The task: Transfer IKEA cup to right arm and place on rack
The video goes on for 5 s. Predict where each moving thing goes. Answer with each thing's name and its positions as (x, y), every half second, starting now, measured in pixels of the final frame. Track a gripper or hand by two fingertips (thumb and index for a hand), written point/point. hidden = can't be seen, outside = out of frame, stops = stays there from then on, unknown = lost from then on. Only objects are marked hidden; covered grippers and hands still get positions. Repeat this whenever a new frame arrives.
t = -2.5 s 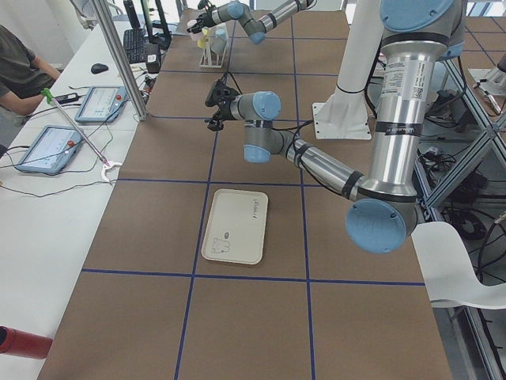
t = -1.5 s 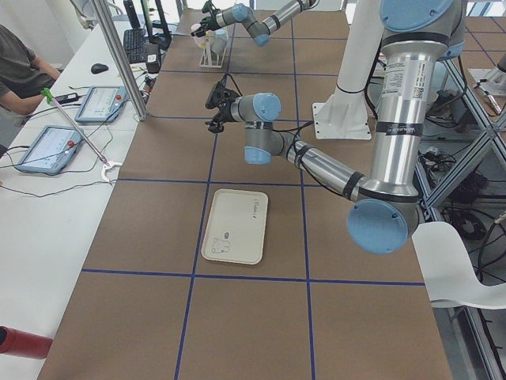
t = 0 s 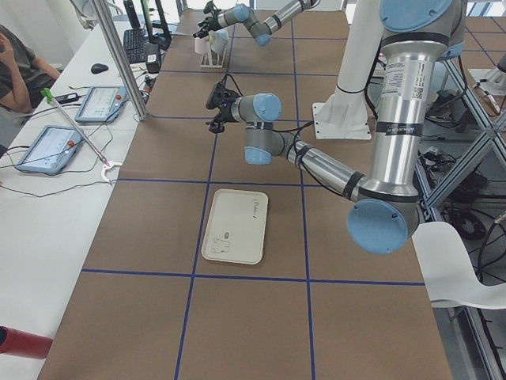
human hand: (2, 42)/(0, 34) (2, 43)/(0, 35) (2, 43)/(0, 36) (2, 43)/(0, 36) (1, 42)/(0, 35) (11, 46)/(11, 40) (22, 50)/(24, 46) (33, 54)/(36, 51) outside outside outside
robot's left gripper: (208, 123)/(217, 102) (208, 122)/(218, 101) (199, 129)/(212, 109) (182, 156)/(200, 142) (176, 184)/(198, 172) (174, 219)/(200, 208) (183, 239)/(209, 227) (187, 258)/(212, 243) (199, 261)/(221, 243) (216, 258)/(233, 235) (219, 258)/(229, 232)
robot's right gripper: (194, 36)/(199, 27) (194, 32)/(198, 22) (198, 16)/(200, 6) (215, 6)/outside outside outside outside (252, 0)/outside (253, 1)/outside (251, 4)/outside (251, 7)/(249, 2)

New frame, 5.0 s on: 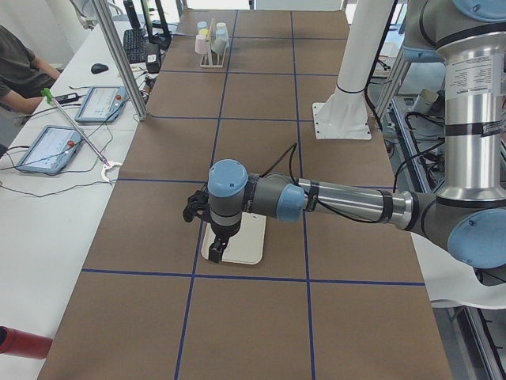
robot's left gripper: (219, 258)/(229, 232) (219, 269)/(227, 242) (222, 274)/(229, 246) (221, 273)/(228, 245) (219, 271)/(226, 243) (218, 270)/(225, 243) (218, 270)/(225, 242) stops

